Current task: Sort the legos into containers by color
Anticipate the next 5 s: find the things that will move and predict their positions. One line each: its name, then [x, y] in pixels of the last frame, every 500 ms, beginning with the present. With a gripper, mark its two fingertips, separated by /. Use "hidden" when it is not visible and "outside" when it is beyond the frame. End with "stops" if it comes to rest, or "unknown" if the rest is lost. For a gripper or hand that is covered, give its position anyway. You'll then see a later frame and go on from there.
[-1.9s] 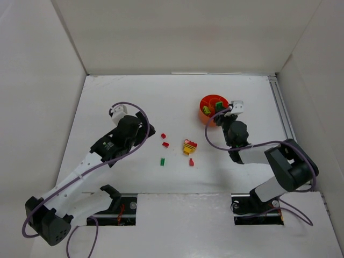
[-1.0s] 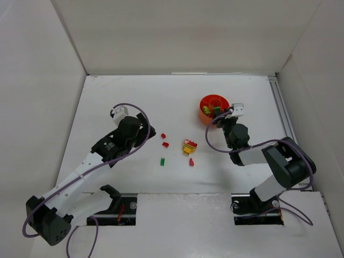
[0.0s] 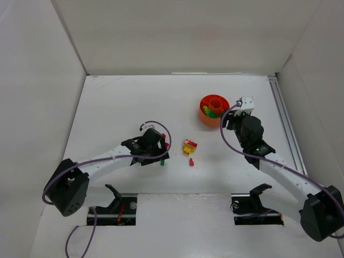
small flat green lego: [162, 162] [163, 162] [166, 163] hidden hidden hidden hidden [219, 115] hidden [219, 115] [219, 115]
robot's left gripper: [153, 161]/[168, 157] [162, 157]/[167, 157] [167, 157]/[169, 156] [202, 109]/[205, 109] [216, 105]/[218, 106] [223, 107]/[225, 107] [221, 105]/[231, 108] [191, 110]/[210, 115] [143, 149]/[161, 144] [129, 157]/[143, 146] [129, 158]/[143, 148]
robot's right gripper: [221, 112]/[234, 110] [221, 118]/[235, 116] [225, 119]/[239, 116] [239, 120]/[256, 122] [242, 121]/[261, 126] [242, 122]/[261, 127] [242, 122]/[260, 127] [230, 125]/[249, 125] [174, 135]/[186, 123] [159, 136]/[166, 129] [162, 136]/[164, 135]

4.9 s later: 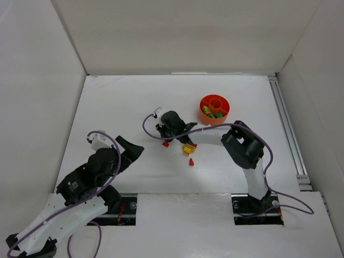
small rectangular red lego: [166, 145] [166, 145] [166, 145] [166, 145] [166, 145] [166, 145] [166, 147] hidden hidden hidden [253, 89]
robot's left gripper: [129, 158]/[143, 148] [135, 155]/[150, 146] [145, 144]/[161, 135] [148, 144]/[164, 138] [154, 145]/[169, 140] [161, 144]/[172, 143] [164, 144]/[169, 144] [184, 116]/[189, 116] [221, 89]/[225, 91] [228, 93]/[232, 94] [224, 94]/[228, 95]
robot's right gripper: [162, 137]/[164, 135] [180, 110]/[182, 109] [227, 99]/[230, 99] [226, 102]/[229, 102] [223, 101]/[231, 100] [235, 105]/[244, 104] [238, 111]/[247, 111] [251, 115]/[261, 117] [263, 120]/[275, 125] [258, 124]/[269, 128] [257, 123]/[269, 127]

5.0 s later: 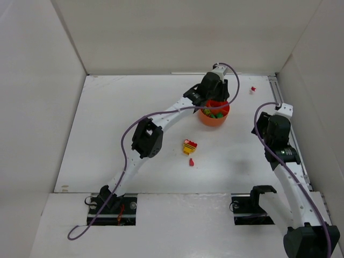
small rectangular red lego: [253, 89] [272, 85] hidden [279, 83] stops
robot's left gripper: [224, 94]/[228, 95] [217, 85]/[234, 90] [178, 88]/[197, 90] [156, 109]/[175, 107] [147, 141]/[164, 136] [144, 148]/[160, 142] [144, 148]/[160, 142] [151, 148]/[167, 143] [160, 147]/[177, 145] [171, 150]/[188, 155] [178, 148]/[190, 152]
robot's right gripper: [257, 123]/[269, 127] [253, 123]/[266, 127] [258, 100]/[272, 105] [250, 95]/[263, 98] [208, 131]/[220, 127] [188, 164]/[196, 159] [191, 160]/[194, 158] [225, 110]/[228, 109] [225, 102]/[228, 101] [222, 103]/[230, 101] [233, 100]/[241, 99]

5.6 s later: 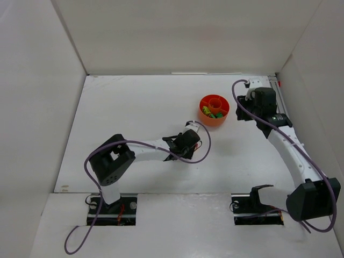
long red lego brick: [192, 143] [197, 142] [201, 141] [204, 141] hidden [228, 110] [242, 103] [245, 104] [245, 107] stops
yellow lego with black stripes: [191, 147] [194, 145] [198, 144] [199, 142] [207, 132] [224, 113] [238, 106] [242, 107] [242, 110] stops
robot's left gripper: [185, 150]/[190, 152] [191, 143]/[196, 147] [192, 143]/[196, 148] [192, 141]/[196, 146] [193, 138]/[197, 143] [190, 128]/[195, 132] [199, 91]/[204, 94] [204, 89]/[207, 92] [209, 91]/[212, 95] [210, 93]/[214, 97] [209, 91]/[216, 98]
robot's right gripper: [236, 112]/[245, 110] [209, 134]/[215, 125] [198, 139]/[203, 129] [195, 141]/[199, 134] [199, 134]/[200, 131] [224, 107]/[227, 105] [241, 102]/[246, 100] [241, 104]/[247, 103] [241, 108]/[247, 107] stops

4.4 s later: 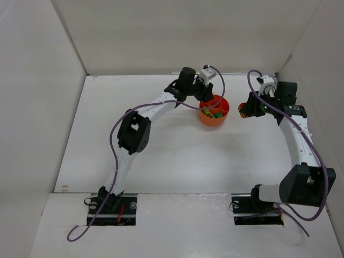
long red lego brick: [245, 109] [245, 109] [243, 109] [230, 108] [217, 113] [215, 114] [214, 114] [214, 114] [215, 113] stops
yellow lego with black stripes: [241, 111] [241, 111] [240, 111] [227, 111] [212, 117] [210, 119] [210, 119] [210, 119] [211, 118] stops
robot's left gripper: [210, 93]/[213, 97] [209, 91]/[215, 98] [208, 90]/[216, 99] [202, 93]/[206, 108] [209, 103]/[208, 118] [208, 110]/[208, 117] [209, 112]/[208, 117] [209, 112]/[208, 117] [210, 110]/[210, 115] stops
robot's right gripper: [241, 109]/[246, 108] [241, 109]/[246, 108] [239, 109]/[244, 108] [228, 107]/[230, 104] [211, 117]/[211, 112] [208, 118]/[208, 111] [208, 117]/[208, 111] [208, 117]/[208, 111] [210, 116]/[211, 107] [213, 114]/[213, 105] [212, 111]/[213, 105]

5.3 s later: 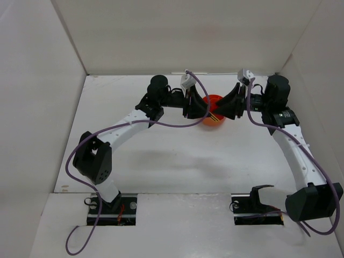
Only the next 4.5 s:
long red lego brick: [217, 111] [224, 104] [242, 99] [252, 100] [252, 103] [251, 105] stops
yellow lego with black stripes: [212, 116] [206, 113] [206, 89] [205, 85] [206, 90] [207, 95] [207, 98] [207, 99] stops
robot's left gripper: [211, 109]/[211, 113] [203, 111]/[204, 115] [203, 79]/[207, 81] [199, 84]/[203, 85] [202, 88]/[206, 88] [205, 92]/[209, 93] [204, 97]/[208, 98] [203, 97]/[208, 98] [198, 96]/[212, 99] [197, 84]/[213, 87]
robot's right gripper: [213, 109]/[214, 104] [222, 101]/[224, 96] [240, 92]/[245, 89] [249, 95]/[256, 93] [250, 97]/[257, 95] [248, 100]/[255, 98] stops

